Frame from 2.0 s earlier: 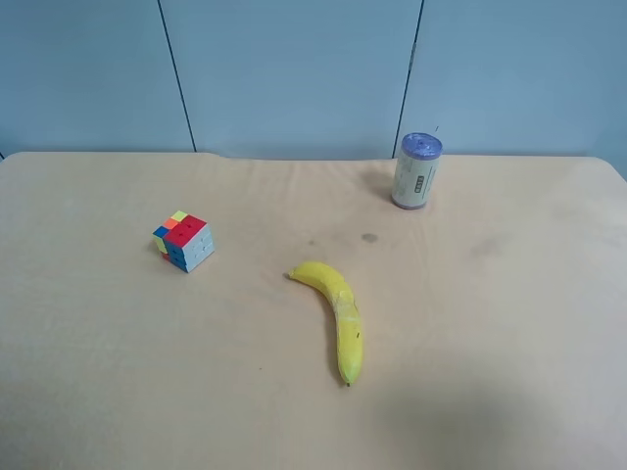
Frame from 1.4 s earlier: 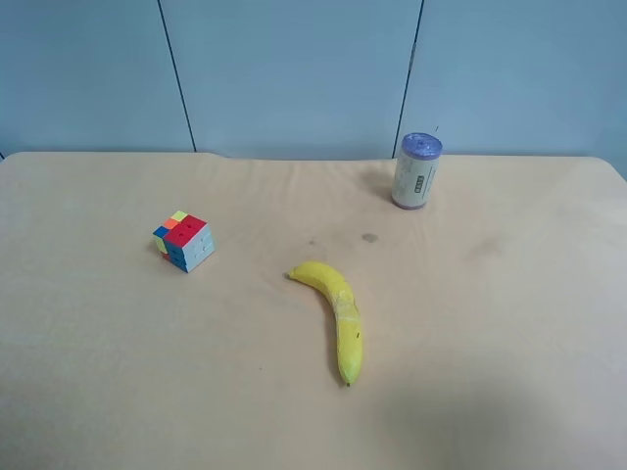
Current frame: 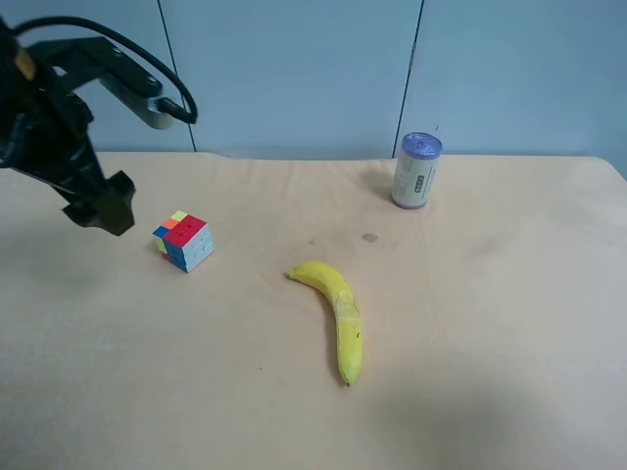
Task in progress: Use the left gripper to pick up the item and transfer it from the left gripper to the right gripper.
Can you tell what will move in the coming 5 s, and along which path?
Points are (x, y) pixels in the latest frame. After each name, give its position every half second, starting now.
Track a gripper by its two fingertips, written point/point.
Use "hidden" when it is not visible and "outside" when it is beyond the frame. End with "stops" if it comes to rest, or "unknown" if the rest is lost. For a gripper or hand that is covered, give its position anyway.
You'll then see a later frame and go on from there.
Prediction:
multicolored Rubik's cube: (184, 241) (184, 241) (184, 241) (184, 241) (184, 241) (185, 216) (186, 183) (186, 163) (191, 178) (202, 198) (214, 192)
left gripper: (125, 230)/(90, 222) (192, 235)/(163, 218) (206, 246)/(172, 223) (206, 261)/(165, 233) (199, 263)/(168, 238) (197, 236)/(170, 214) (196, 208)/(170, 183) (195, 195)/(169, 165) (201, 219)/(176, 168) (215, 244)/(191, 176) (228, 239)/(203, 169)

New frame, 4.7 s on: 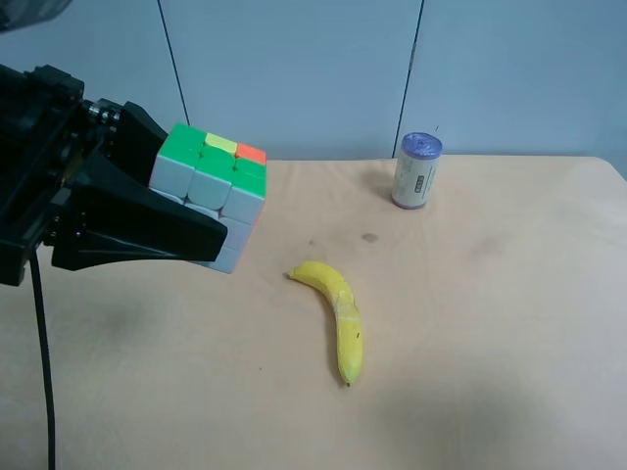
multicolored Rubik's cube: (208, 197) (218, 188) (229, 179) (235, 159) (239, 133) (242, 112) (242, 112) (242, 102) (239, 78) (237, 64) (235, 59)
left gripper: (221, 245)/(197, 174) (233, 235)/(207, 166) (244, 225)/(217, 157) (254, 205)/(224, 139) (261, 177)/(228, 115) (267, 155)/(231, 95) (267, 155)/(231, 95) (270, 143)/(231, 85) (271, 120)/(230, 63) (272, 108)/(228, 50) (272, 104)/(228, 46)
right gripper: outside outside (595, 195)/(625, 304) (545, 156)/(567, 269) (463, 90)/(466, 211) (389, 44)/(379, 170) (353, 70)/(351, 192) (334, 16)/(336, 144) (261, 0)/(284, 129) (200, 8)/(252, 145) (185, 3)/(244, 142)

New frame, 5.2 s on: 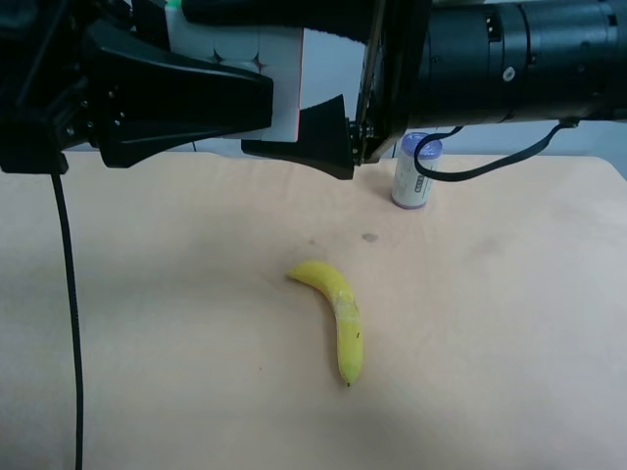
multicolored Rubik's cube: (235, 58) (233, 25) (232, 19) (233, 26) (238, 54) (238, 60) stops
left gripper: (271, 103)/(227, 45) (273, 65)/(226, 13) (272, 59)/(225, 8) (275, 66)/(227, 13) (278, 79)/(227, 18) (272, 91)/(223, 26) (244, 118)/(208, 43) (137, 225)/(129, 114) (6, 260)/(0, 157) outside outside
right gripper: (183, 0)/(242, 138) (181, 0)/(235, 81) (183, 0)/(238, 76) (186, 0)/(241, 66) (190, 0)/(245, 61) (190, 0)/(245, 65) stops

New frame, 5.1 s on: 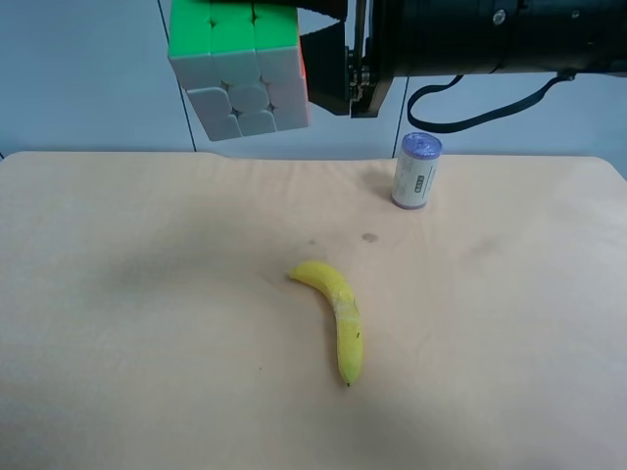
multicolored Rubik's cube: (239, 62) (240, 62) (240, 62) (240, 62) (241, 66) (244, 71) (247, 69) (291, 72) (370, 83) (409, 124) (452, 179)
right gripper: (190, 0)/(246, 67) (191, 0)/(246, 67) (191, 0)/(246, 67) (191, 0)/(246, 67) (192, 0)/(247, 69) (196, 0)/(250, 73) (200, 0)/(253, 73) (250, 7)/(294, 76) (336, 25)/(367, 86) (373, 74)/(406, 123) (410, 148)/(453, 171)

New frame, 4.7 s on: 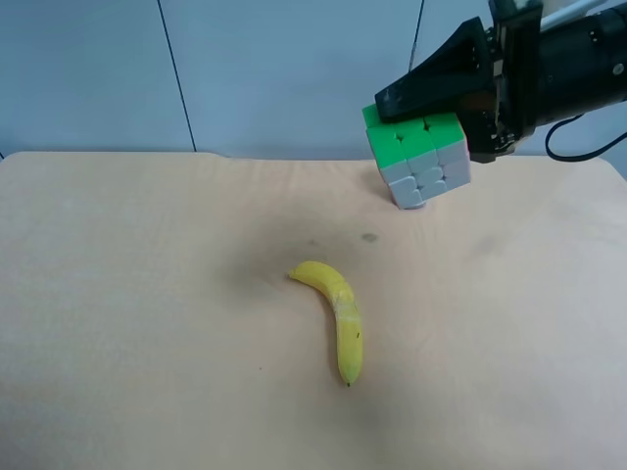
multicolored Rubik's cube: (416, 150) (472, 195) (554, 197) (536, 229) (513, 251) (494, 266) (486, 272) stops
right gripper: (379, 106)/(414, 147) (428, 171)/(475, 184) (510, 186)/(567, 186) (499, 223)/(554, 221) (480, 247)/(531, 244) (465, 256)/(526, 252) outside outside outside outside outside

